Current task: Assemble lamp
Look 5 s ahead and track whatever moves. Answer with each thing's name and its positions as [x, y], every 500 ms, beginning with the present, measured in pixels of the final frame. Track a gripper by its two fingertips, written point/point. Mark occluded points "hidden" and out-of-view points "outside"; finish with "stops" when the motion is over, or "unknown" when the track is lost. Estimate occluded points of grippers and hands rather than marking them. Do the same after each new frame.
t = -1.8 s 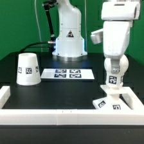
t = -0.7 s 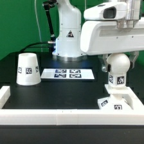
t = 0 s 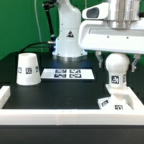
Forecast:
white lamp bulb: [117, 70] [119, 70] [119, 70] [120, 71] stops
gripper: [105, 68]/[128, 70] [110, 67]/[128, 72] [113, 67]/[126, 73] [111, 67]/[129, 73] [107, 69]/[134, 70] [106, 70]/[134, 69] [108, 71]/[132, 67] [113, 72]/[128, 66] [117, 74]/[124, 67] [118, 74]/[120, 67] [117, 73]/[120, 68]

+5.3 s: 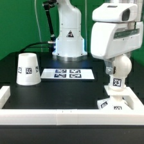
gripper: [113, 73]/[122, 68] [109, 72]/[128, 69] [107, 71]/[130, 70] [108, 70]/[131, 72] [112, 69]/[131, 73] [115, 68]/[127, 74] [116, 68]/[128, 75] [111, 68]/[135, 72] [108, 70]/[136, 70] [107, 72]/[133, 69] [112, 73]/[130, 67]

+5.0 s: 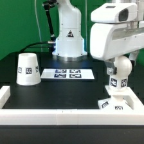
white lamp base: [117, 103] [117, 103] [117, 103] [117, 103] [115, 103] [117, 103] [117, 103] [117, 103] [117, 103] [116, 103] [112, 102]
gripper: [112, 73]/[130, 67] [117, 74]/[127, 67] [118, 75]/[122, 68] [117, 74]/[122, 68] [110, 73]/[125, 69] [108, 72]/[129, 70] [107, 71]/[131, 72] [107, 69]/[129, 73] [110, 69]/[129, 74] [115, 68]/[126, 74] [120, 67]/[126, 74]

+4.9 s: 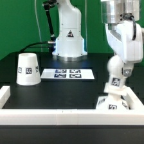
white lamp bulb: [118, 72] [112, 72] stops
white lamp base: [113, 102] [110, 102] stops
gripper: [120, 67]/[126, 74] [120, 67]/[128, 75] [115, 59]/[132, 66] [114, 59]/[132, 66] [103, 56]/[124, 61] [71, 54]/[91, 57] [64, 55]/[84, 58] [58, 53]/[78, 54] [43, 51]/[62, 52] [43, 52]/[62, 52] [35, 53]/[55, 54]

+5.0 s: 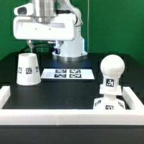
white lamp shade: [28, 70] [28, 70] [28, 70] [29, 70] [32, 68] [37, 67] [53, 61] [65, 52] [76, 44] [88, 36] [101, 35]
gripper: [35, 53]/[55, 54] [29, 55]/[49, 55] [29, 58]/[48, 59] [32, 61]/[48, 62] [39, 62]/[41, 62] [45, 61]/[46, 61] [62, 53]/[64, 53] [64, 52]/[65, 52] [76, 42]/[78, 41] [99, 25]/[101, 24] [114, 23]/[116, 23]

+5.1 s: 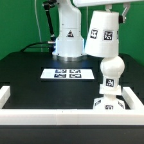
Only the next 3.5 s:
white lamp bulb: [112, 72] [110, 72] [110, 72] [110, 72] [108, 71] hidden hidden hidden
white lamp base: [110, 102] [108, 102] [108, 102] [108, 102] [106, 101] [106, 101] [107, 101] [108, 101]
white lamp shade: [104, 35] [105, 37] [112, 48] [110, 59] [107, 63] [108, 67] [109, 72] [109, 75]
gripper: [116, 24]/[118, 23] [118, 25]/[120, 25] [125, 34]/[127, 34] [124, 46]/[126, 46] [121, 52]/[123, 52] [112, 51]/[127, 50] [107, 36]/[136, 35] [110, 33]/[138, 33]

